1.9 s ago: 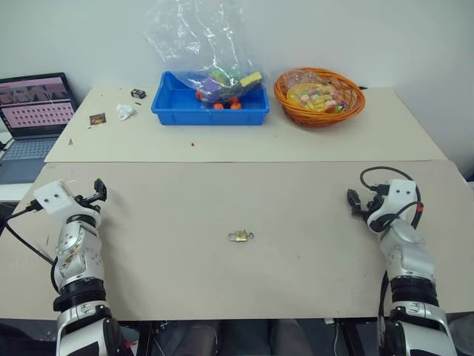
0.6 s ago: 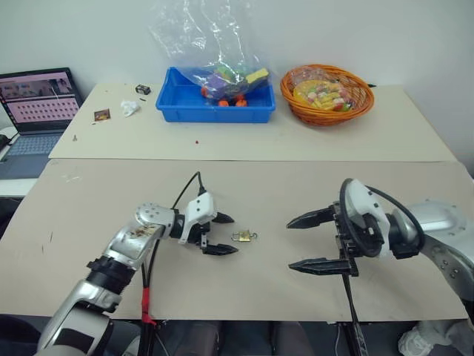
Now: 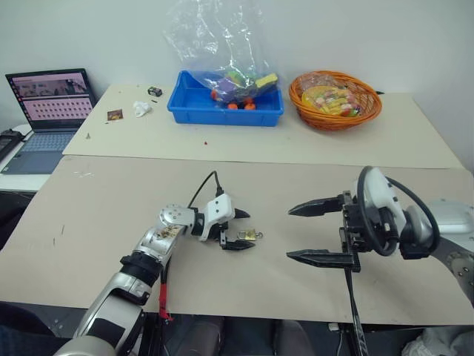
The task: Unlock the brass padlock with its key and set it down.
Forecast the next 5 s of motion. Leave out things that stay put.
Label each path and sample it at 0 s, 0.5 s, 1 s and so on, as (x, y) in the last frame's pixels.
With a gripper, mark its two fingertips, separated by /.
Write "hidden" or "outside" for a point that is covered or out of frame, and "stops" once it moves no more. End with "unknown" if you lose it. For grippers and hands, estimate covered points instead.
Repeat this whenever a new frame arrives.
brass padlock: (248, 235) (247, 236) (246, 234) (244, 233) (239, 208) (233, 183) (239, 192) stops
small silver key: (259, 235) (258, 236) (257, 234) (256, 232) (252, 206) (248, 179) (256, 189) (254, 191) stops
left gripper: (250, 217)/(256, 245) (251, 220)/(255, 245) (250, 224)/(253, 241) (249, 227)/(252, 238) (245, 201)/(247, 213) (241, 174)/(243, 188) (248, 182)/(249, 197) (247, 183)/(248, 197) stops
right gripper: (288, 213)/(287, 254) (299, 220)/(293, 251) (301, 220)/(294, 251) (302, 220)/(295, 251) (277, 207)/(271, 234) (252, 193)/(247, 217) (266, 185)/(263, 206) (258, 186)/(256, 195) (254, 187)/(253, 188) (252, 179)/(249, 190) (252, 181)/(249, 193)

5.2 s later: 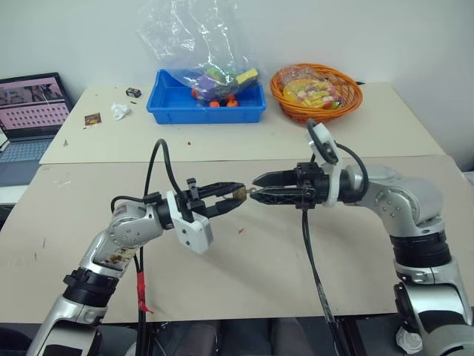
left gripper: (244, 185)/(246, 198) (244, 183)/(245, 197) (243, 181)/(244, 196) (242, 180)/(244, 194) (241, 180)/(242, 194) (243, 182)/(244, 197) (244, 182)/(244, 197) (244, 182)/(244, 197) (244, 181)/(244, 197) (240, 174)/(245, 198) (227, 170)/(237, 203)
right gripper: (252, 182)/(250, 195) (250, 186)/(248, 191) (248, 188)/(246, 187) (247, 188)/(245, 186) (245, 188)/(242, 186) (242, 196)/(235, 194) (239, 197)/(232, 195) (239, 193)/(233, 192) (239, 193)/(235, 192) stops

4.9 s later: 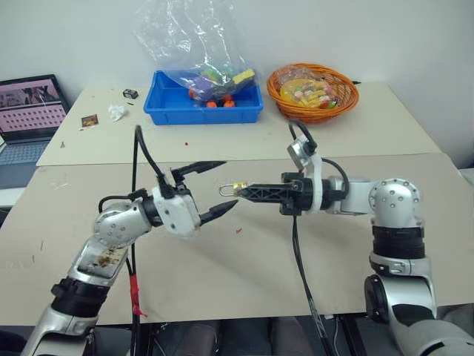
brass padlock: (235, 189) (240, 189) (239, 193) (240, 194) (240, 197) (239, 200) (239, 202) (239, 205) (249, 216) (246, 223) (246, 225)
left gripper: (227, 162)/(238, 200) (227, 203)/(230, 213) (232, 199)/(237, 202) (231, 198)/(235, 200) (231, 200)/(236, 202) (232, 200)/(236, 202) (232, 200)/(237, 201) (233, 199)/(238, 201) (232, 204)/(236, 206) (228, 222)/(228, 224) (225, 238)/(225, 240)
right gripper: (240, 193)/(237, 192) (245, 193)/(242, 192) (244, 196)/(241, 195) (245, 198)/(242, 198) (245, 201)/(242, 201) (244, 204)/(241, 204) (242, 207)/(239, 207) (243, 211)/(240, 212) (252, 222)/(249, 222) (249, 228)/(247, 228) (249, 229)/(247, 230)

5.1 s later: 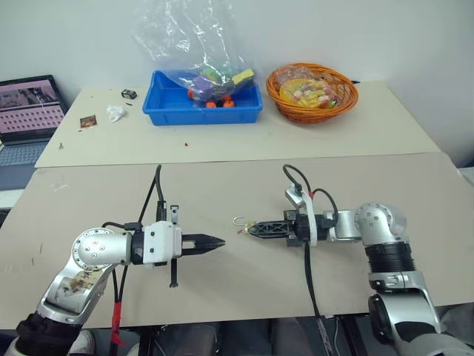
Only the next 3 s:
left gripper: (225, 241)/(225, 243) (230, 238)/(230, 240) (232, 238)/(232, 240) (230, 227)/(230, 229) (221, 227)/(222, 229) (220, 227)/(221, 229) (189, 193)/(191, 195)
right gripper: (250, 229)/(247, 230) (251, 232)/(247, 233) (264, 227)/(260, 225) (289, 205)/(281, 215) (290, 214)/(282, 230) (293, 215)/(284, 230) (300, 196)/(288, 207)

